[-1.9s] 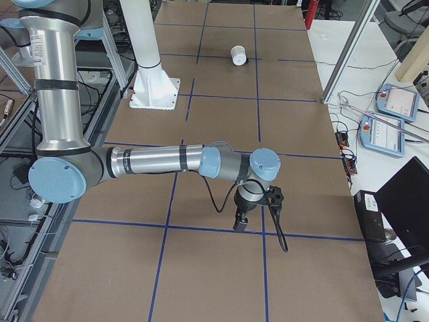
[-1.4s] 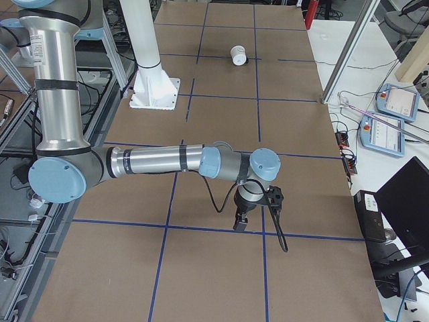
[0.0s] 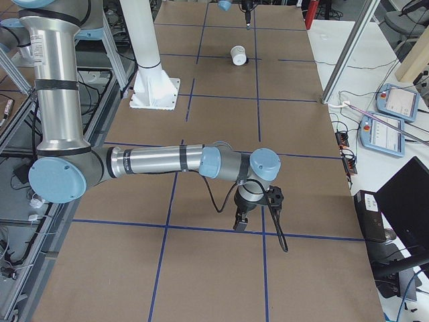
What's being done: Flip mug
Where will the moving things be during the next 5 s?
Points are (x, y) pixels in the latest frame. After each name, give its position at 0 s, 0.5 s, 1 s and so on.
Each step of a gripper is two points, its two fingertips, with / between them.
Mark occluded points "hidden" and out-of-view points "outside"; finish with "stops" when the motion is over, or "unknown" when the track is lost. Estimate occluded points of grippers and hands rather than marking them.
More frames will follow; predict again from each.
white mug with black handle: (239, 55) (239, 55) (239, 55) (239, 55) (239, 55) (239, 55) (238, 55) (239, 55) (245, 52) (250, 50) (254, 49)
robot's left gripper: (243, 36)/(243, 37) (240, 38)/(242, 37) (240, 39)/(242, 35) (238, 42)/(239, 37) (236, 48)/(238, 43) (234, 54)/(236, 48) (234, 55)/(236, 50) (235, 54)/(235, 53) (239, 47)/(239, 47) (247, 44)/(247, 44) (253, 48)/(253, 48)

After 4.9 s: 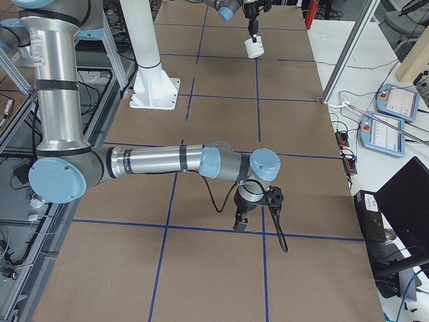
white mug with black handle: (254, 48) (253, 55) (252, 63) (249, 71) (242, 79) (236, 86) (232, 88) (229, 90) stops
robot's left gripper: (252, 46)/(252, 46) (251, 58)/(251, 59) (246, 69)/(245, 69) (244, 76)/(244, 76) (238, 83)/(237, 83) (228, 89)/(228, 90) (226, 91)/(225, 92) (222, 92)/(220, 95) (225, 86)/(219, 95) (239, 68)/(233, 76) (255, 49)/(249, 56)

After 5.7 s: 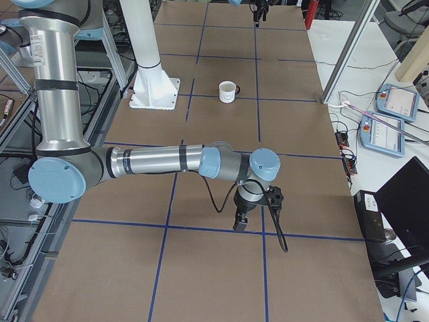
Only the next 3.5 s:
robot's left gripper: (259, 18)/(253, 24) outside/(245, 5) outside/(240, 1) outside/(237, 2) stops

